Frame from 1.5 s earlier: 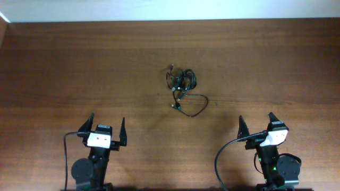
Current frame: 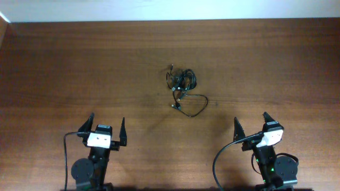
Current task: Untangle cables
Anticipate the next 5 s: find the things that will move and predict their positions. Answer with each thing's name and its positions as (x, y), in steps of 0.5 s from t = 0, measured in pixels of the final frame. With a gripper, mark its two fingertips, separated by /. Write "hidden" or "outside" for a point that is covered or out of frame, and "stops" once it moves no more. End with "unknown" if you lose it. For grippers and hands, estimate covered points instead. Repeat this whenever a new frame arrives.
robot's left gripper: (94, 114)/(123, 119) (95, 111)/(124, 117) (101, 81)/(128, 91) (105, 51)/(130, 59) (134, 43)/(155, 49) (165, 69)/(178, 65) (171, 76)/(180, 72) (177, 75)/(177, 75) (186, 54)/(186, 54) (180, 27)/(180, 27) outside
robot's right gripper: (237, 118)/(263, 113) (232, 122)/(257, 115) (238, 113)/(266, 108) (238, 95)/(267, 95) (230, 79)/(256, 81) (230, 79)/(256, 82) (228, 81)/(254, 84) (228, 82)/(253, 85) (225, 77)/(250, 80) (214, 73)/(234, 77) (205, 71)/(223, 74)

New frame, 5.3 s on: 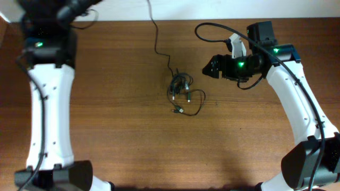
tangled black cables: (180, 85) (137, 88) (142, 91) (156, 92) (155, 93) (155, 95) (162, 97) (192, 99) (204, 105) (205, 107) (205, 108)
robot's left gripper: outside outside outside outside outside outside outside (57, 30)/(57, 30) (121, 61)/(138, 59) (139, 62)/(158, 65) (182, 68)/(194, 74)
robot's right gripper: (204, 71)/(222, 75) (204, 72)/(222, 75) (188, 72)/(204, 73) (173, 82)/(188, 82) (161, 87)/(174, 91) (158, 98)/(168, 100) (175, 102)/(175, 102) (223, 94)/(223, 94) (218, 97)/(218, 97) (214, 96)/(226, 99) (244, 89)/(256, 97)

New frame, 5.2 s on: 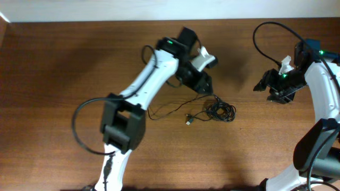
tangled black cables: (205, 108) (206, 108) (204, 101) (195, 82) (186, 62) (184, 66) (185, 75) (186, 77) (173, 77) (156, 72) (167, 67)
robot's left gripper: (201, 86)/(211, 91) (213, 102)/(219, 105) (214, 99)/(214, 99) (206, 58)/(206, 58) (194, 50)/(194, 50) (185, 62)/(185, 62) (190, 68)/(190, 68) (188, 70)/(188, 70) (189, 70)/(189, 70) (145, 60)/(145, 60) (174, 55)/(174, 55)
robot's right gripper: (255, 90)/(267, 98) (254, 90)/(266, 98) (247, 90)/(259, 97) (213, 75)/(220, 79) (223, 63)/(227, 68) (216, 62)/(222, 66) (206, 69)/(214, 70) (211, 73)/(211, 73) (218, 79)/(218, 79) (232, 77)/(244, 82) (214, 61)/(220, 66)

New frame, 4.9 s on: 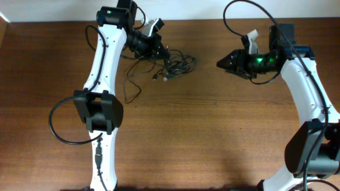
tangled black cables: (166, 68) (174, 64) (176, 63) (174, 64) (177, 64) (180, 63) (175, 64) (153, 65) (172, 58) (181, 55) (185, 55)
robot's left gripper: (170, 57)/(170, 57) (183, 51)/(183, 51) (185, 47)/(185, 47) (176, 50)/(176, 50) (181, 49)/(181, 49) (184, 49)/(184, 49) (170, 47)/(170, 47) (146, 50)/(146, 50) (167, 41)/(167, 41) (175, 35)/(175, 35) (181, 37)/(181, 37)
robot's right gripper: (218, 64)/(225, 69) (204, 58)/(208, 63) (206, 61)/(212, 66) (208, 66)/(220, 72) (202, 66)/(214, 71) (206, 61)/(210, 62) (232, 71)/(232, 71) (262, 79)/(262, 79) (227, 69)/(241, 74) (217, 57)/(233, 63) (212, 58)/(227, 64)

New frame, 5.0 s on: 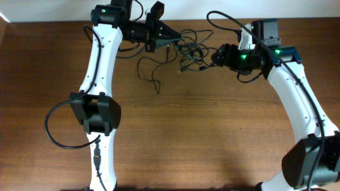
tangled black cables: (185, 55) (186, 58) (179, 61) (184, 70) (210, 84) (223, 86) (218, 82) (219, 83) (221, 85) (225, 87) (210, 78)
robot's left gripper: (181, 37)/(181, 37) (181, 38)/(181, 38) (158, 36)/(158, 36) (147, 44)/(147, 44) (131, 54)/(149, 52) (153, 47)/(166, 49) (191, 57)/(198, 63) (213, 60)/(220, 68) (221, 72)/(227, 80) (230, 84)/(234, 89) (222, 81)/(222, 82)
robot's right gripper: (212, 58)/(227, 64) (225, 73)/(225, 73) (261, 81)/(261, 81) (266, 76)/(266, 76) (270, 68)/(270, 68) (252, 50)/(252, 50) (247, 41)/(248, 41) (247, 42)/(247, 42) (247, 43)/(247, 43) (247, 44)/(247, 44) (250, 50)/(250, 50)

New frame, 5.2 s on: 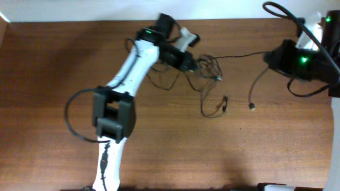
tangled black cables: (205, 74) (189, 63) (189, 64) (193, 67) (193, 70) (193, 70) (198, 63) (198, 63) (187, 68) (168, 73) (153, 77)
robot's left gripper: (197, 67)/(197, 67) (179, 49)/(179, 49) (182, 52)/(183, 52) (184, 55)/(184, 55) (188, 60)/(188, 60) (187, 60)/(188, 60) (180, 55)/(180, 55) (155, 46)/(156, 46) (119, 44)/(120, 44) (115, 47)/(125, 48) (157, 52)/(176, 67)
robot's right gripper: (267, 57)/(267, 57) (261, 64)/(281, 73) (227, 48)/(247, 51) (214, 46)/(230, 49) (210, 48)/(225, 51) (207, 59)/(220, 61) (236, 40)/(236, 40) (276, 45)/(276, 45) (330, 69)/(330, 69) (304, 67)/(307, 69) (288, 63)/(296, 66)

